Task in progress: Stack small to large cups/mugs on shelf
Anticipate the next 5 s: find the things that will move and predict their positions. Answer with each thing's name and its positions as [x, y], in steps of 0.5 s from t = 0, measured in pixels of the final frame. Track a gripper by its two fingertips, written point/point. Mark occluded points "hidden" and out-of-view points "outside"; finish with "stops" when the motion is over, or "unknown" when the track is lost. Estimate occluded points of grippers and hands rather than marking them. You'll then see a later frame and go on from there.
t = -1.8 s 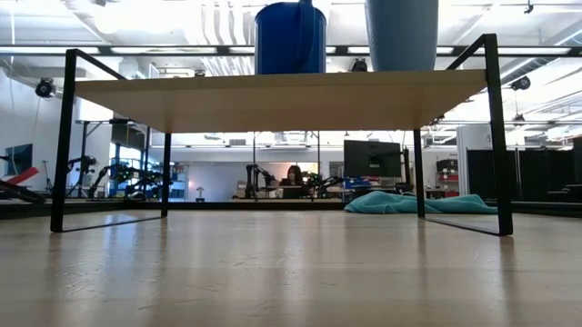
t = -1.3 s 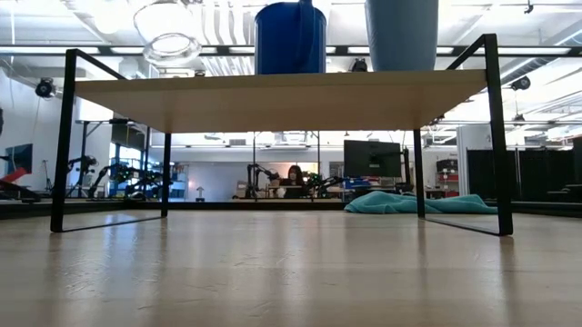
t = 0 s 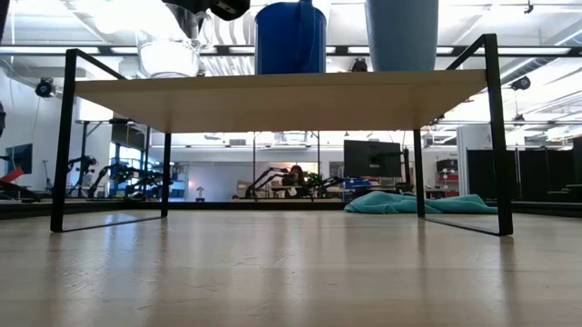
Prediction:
clear glass mug: [171, 42] [183, 46] [187, 52] [188, 56] [192, 56] stops
left gripper: [190, 38]/[198, 35] [199, 40]/[206, 38] [202, 49]/[210, 46] outside outside outside outside outside outside outside outside

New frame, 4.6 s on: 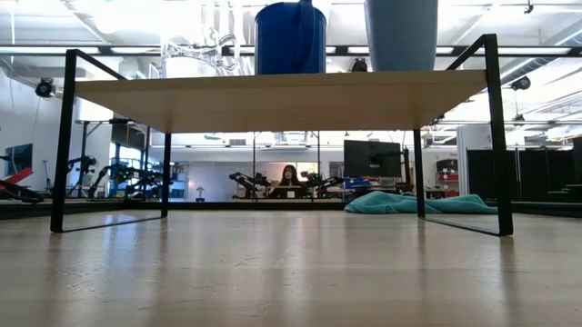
left gripper: outside outside [20, 12]/[31, 11] [26, 35]/[40, 32] [43, 46]/[57, 42] [61, 57]/[74, 52] [79, 71]/[92, 66] [91, 87]/[103, 81] [90, 107]/[103, 100] [89, 117]/[102, 110] [89, 118]/[102, 111]
right gripper: outside outside outside [516, 20]/[526, 24] [508, 44]/[518, 50] [502, 56]/[511, 63] [501, 61]/[510, 68] [501, 64]/[511, 71] stops

